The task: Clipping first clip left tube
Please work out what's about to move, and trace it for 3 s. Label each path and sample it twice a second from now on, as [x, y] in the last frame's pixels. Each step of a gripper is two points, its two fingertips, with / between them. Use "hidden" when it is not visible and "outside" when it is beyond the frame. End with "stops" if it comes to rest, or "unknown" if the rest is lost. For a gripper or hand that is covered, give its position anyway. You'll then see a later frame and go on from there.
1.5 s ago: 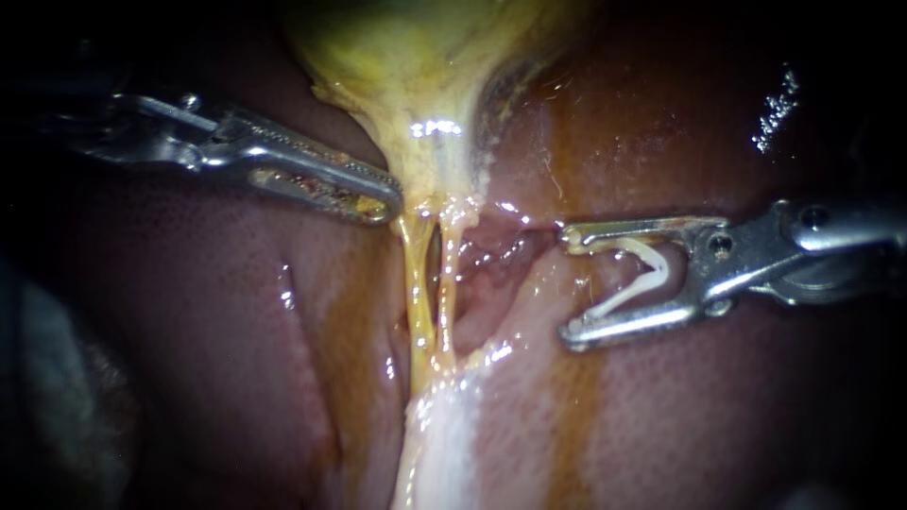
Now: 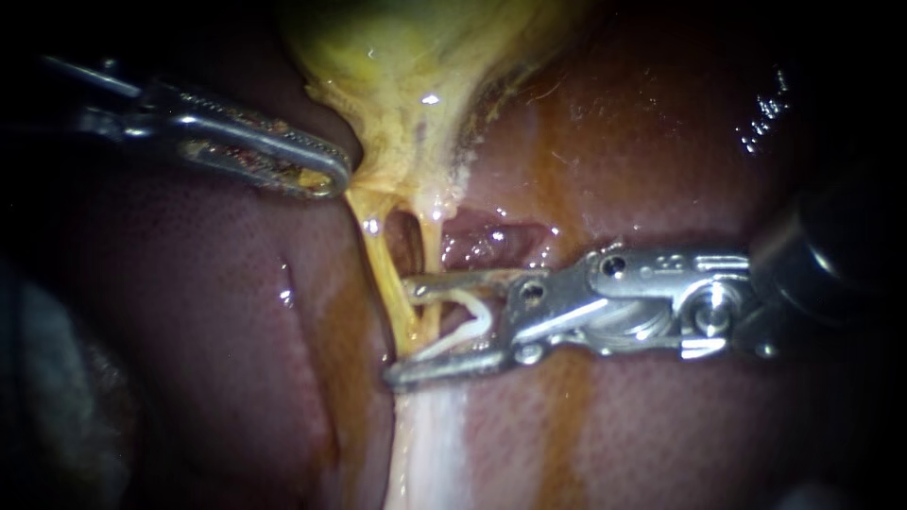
white surgical clip: [452, 322] [421, 338] [389, 354] [379, 372] [374, 387] [376, 385] [376, 378]
yellow tube (cystic duct): [388, 289] [384, 292] [381, 294] [373, 300] stops
right gripper: [407, 288]/[387, 377] [373, 304]/[359, 393] [338, 320]/[330, 409] [321, 339]/[316, 432] [312, 359]/[307, 449] [310, 374]/[307, 428] [310, 381]/[309, 401]

